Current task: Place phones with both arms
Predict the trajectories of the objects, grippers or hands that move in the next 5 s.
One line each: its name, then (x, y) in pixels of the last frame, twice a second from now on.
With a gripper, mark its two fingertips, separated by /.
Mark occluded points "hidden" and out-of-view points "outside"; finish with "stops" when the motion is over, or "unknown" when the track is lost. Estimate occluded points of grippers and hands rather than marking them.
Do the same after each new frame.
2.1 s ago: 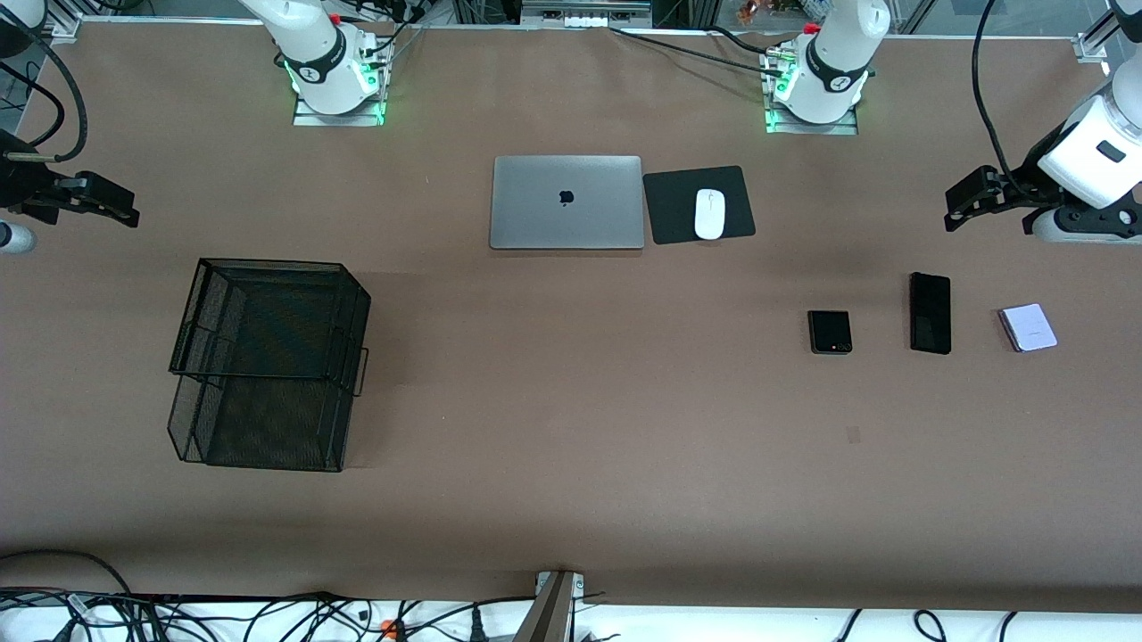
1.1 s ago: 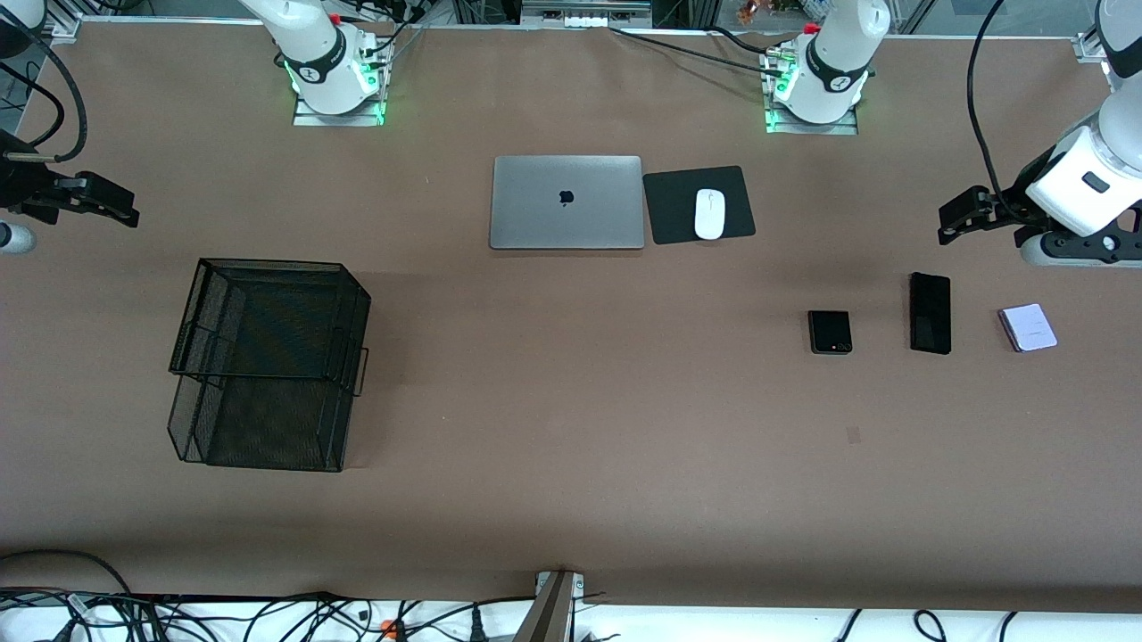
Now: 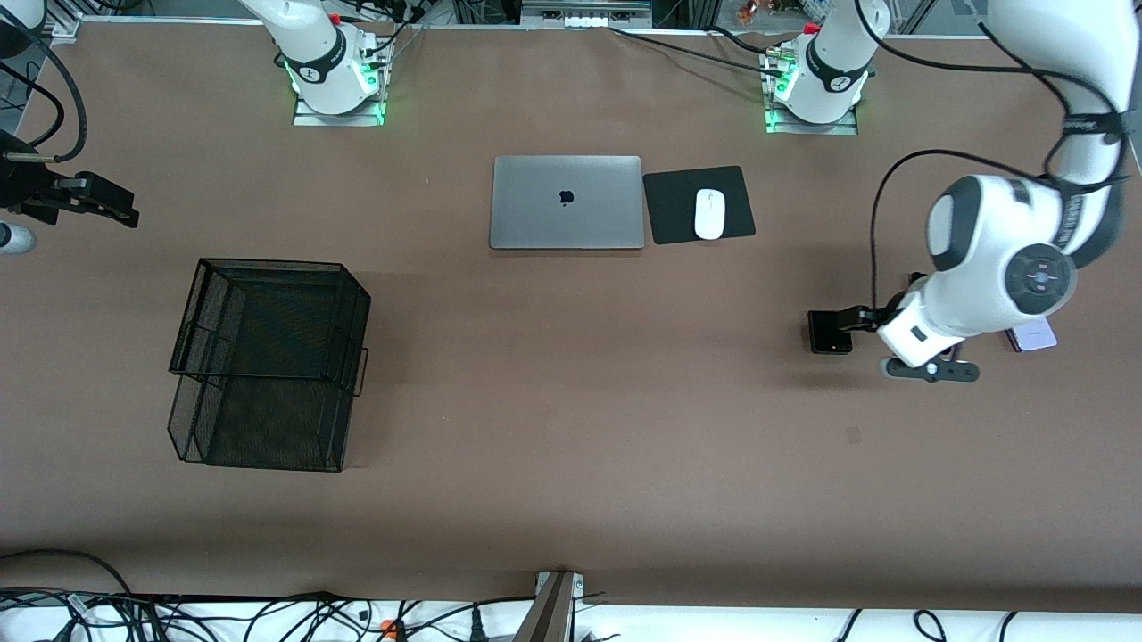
small square black phone: (830, 332) (830, 332) (825, 336) (819, 340) (814, 344) hidden hidden (542, 319) stops
robot's left gripper: (843, 327)/(896, 330) (812, 322)/(858, 325) (804, 323)/(849, 326) (807, 328)/(844, 331) (790, 333)/(831, 341) (638, 304)/(679, 316) (521, 302)/(558, 309) (551, 315)/(598, 319) (738, 330)/(797, 328) (895, 336)/(952, 341) (904, 336)/(952, 346)
robot's right gripper: (58, 218)/(132, 221) (61, 220)/(135, 223) (62, 220)/(135, 224) (62, 220)/(135, 224) (61, 220)/(135, 223) (58, 218)/(132, 222) (58, 218)/(132, 222) (60, 220)/(134, 224) (173, 240)/(240, 238) (418, 251)/(478, 258) (504, 276)/(555, 286)

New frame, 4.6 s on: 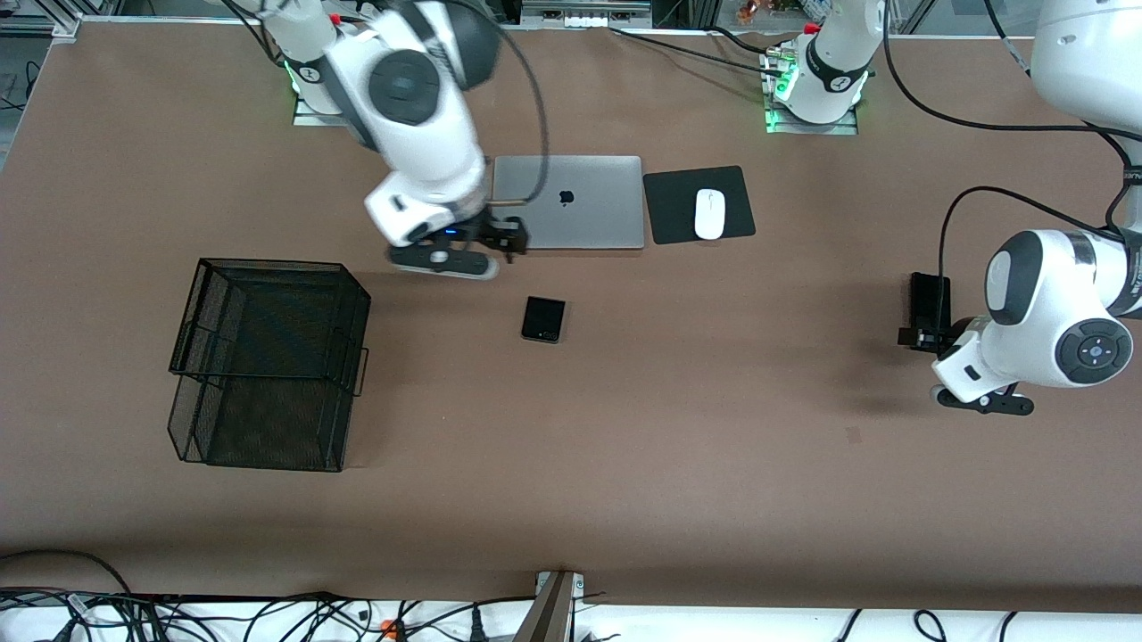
small square black phone: (542, 319) (542, 319) (542, 319) (542, 319) (525, 305) (494, 281) (285, 277) (231, 308) (232, 325) stops
long black smartphone: (930, 312) (930, 312) (930, 312) (930, 312) (930, 312) (930, 312) (915, 313) (848, 325) (688, 319) (611, 317) (560, 316)
robot's left gripper: (906, 337)/(961, 343) (903, 334)/(949, 343) (913, 328)/(960, 339) (919, 325)/(966, 335) (907, 317)/(952, 327) (909, 313)/(952, 322) (897, 314)/(932, 322) (829, 328)/(862, 342) (662, 318)/(693, 337) (542, 309)/(575, 320) (589, 317)/(633, 327)
robot's right gripper: (448, 251)/(506, 259) (507, 287)/(556, 297) (520, 310)/(565, 320) (522, 311)/(566, 321) (525, 318)/(562, 325) (453, 283)/(499, 290) (241, 282)/(294, 279) (200, 315)/(245, 308) (196, 328)/(248, 322) (166, 314)/(225, 307) (165, 310)/(225, 305)

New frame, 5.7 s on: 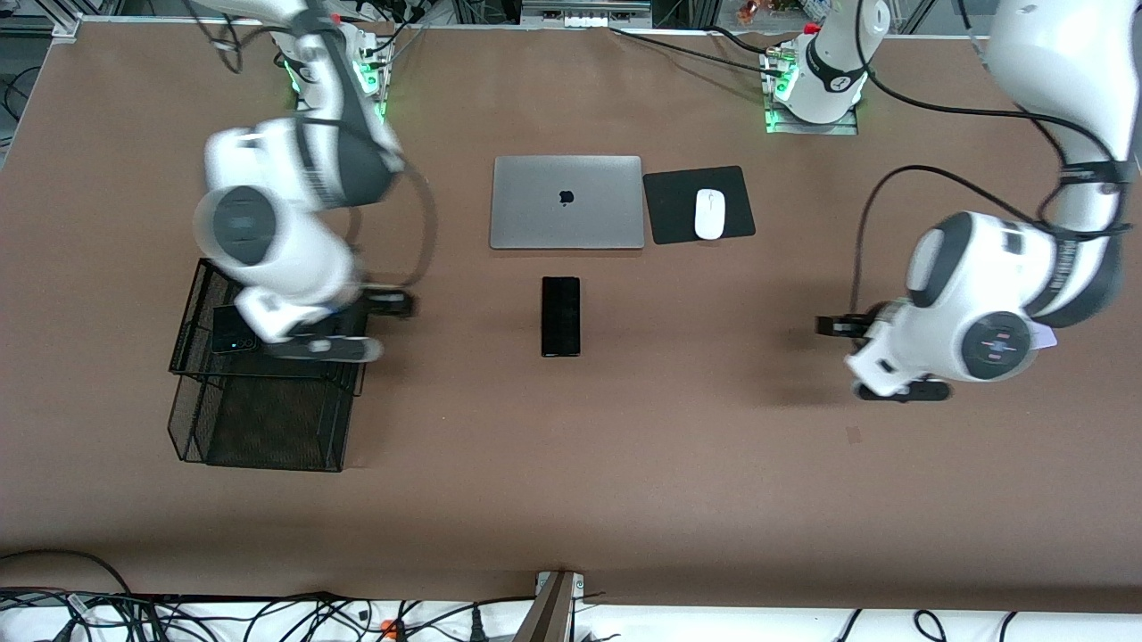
long black smartphone: (560, 316) (560, 316) (560, 316) (560, 316) (560, 316) (516, 319) (404, 326) (294, 333) (299, 327) stops
lilac folded phone: (1028, 326) (1028, 326) (1028, 326) (1028, 326) (1027, 326) (985, 329) (883, 336) (782, 342) hidden hidden (567, 323)
robot's left gripper: (826, 322)/(882, 322) (967, 315)/(1020, 307) (1013, 333)/(1060, 328) (1008, 332)/(1053, 328) (1005, 335)/(1047, 330) (995, 336)/(1032, 335) (953, 358)/(999, 364) (757, 336)/(795, 355) (584, 329)/(619, 347) (551, 333)/(595, 341) (679, 330)/(733, 332)
robot's right gripper: (341, 311)/(398, 315) (508, 318)/(559, 315) (533, 332)/(579, 327) (535, 333)/(580, 329) (541, 333)/(578, 330) (536, 322)/(576, 320) (429, 320)/(476, 320) (267, 348)/(316, 344) (270, 345)/(315, 344) (274, 337)/(317, 336) (261, 340)/(316, 337)

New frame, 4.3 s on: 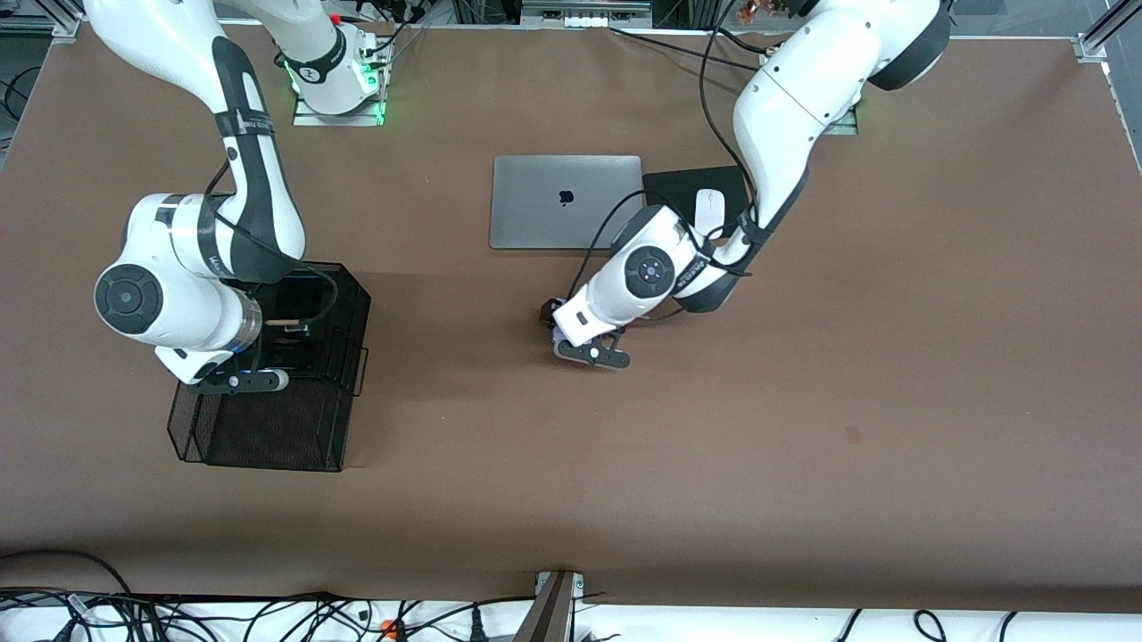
lilac folded phone: hidden hidden (567, 323) (567, 323) (567, 323) (561, 323) (556, 323) (534, 328) (429, 356) (324, 385) (240, 409)
robot's left gripper: (549, 322)/(588, 331) (611, 329)/(660, 333) (772, 318)/(835, 327) (934, 267)/(1009, 270) (921, 228)/(994, 238) (923, 237)/(997, 247) stops
robot's right gripper: (271, 339)/(314, 337) (268, 339)/(319, 337) (256, 329)/(315, 323) (420, 301)/(477, 310) (531, 319)/(578, 331) (543, 336)/(587, 347) (548, 335)/(586, 345) (489, 314)/(536, 325) (273, 373)/(325, 373) (183, 418)/(233, 409) (226, 430)/(270, 420)

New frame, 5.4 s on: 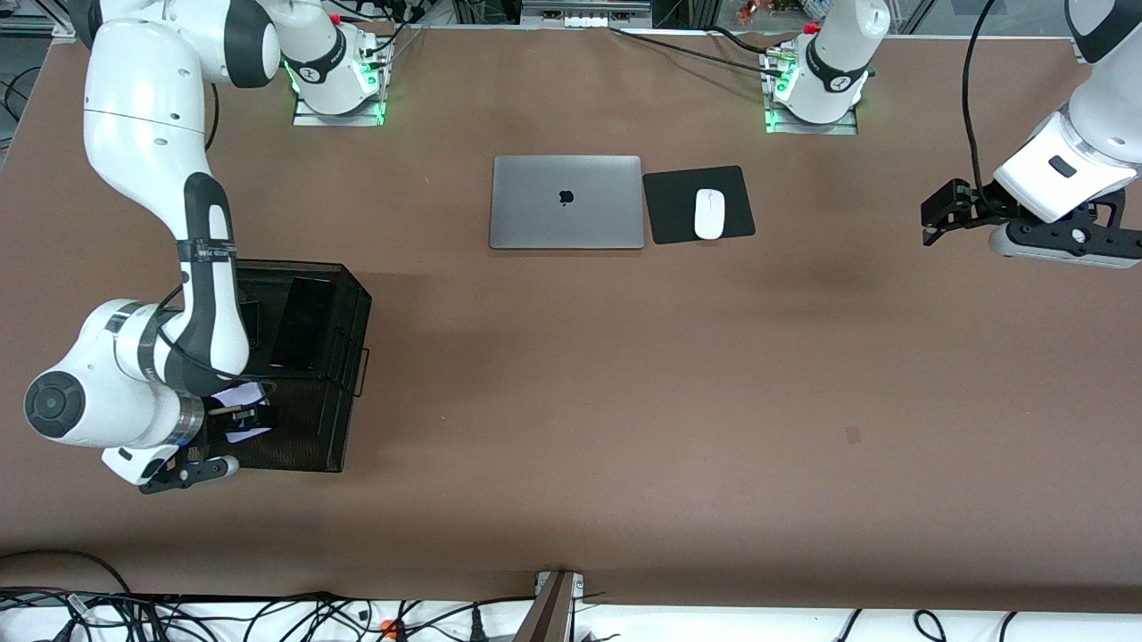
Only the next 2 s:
robot's right gripper: (226, 432)/(271, 422) (207, 433)/(258, 422) (142, 383)/(202, 367) (127, 299)/(193, 296) (68, 231)/(137, 236)

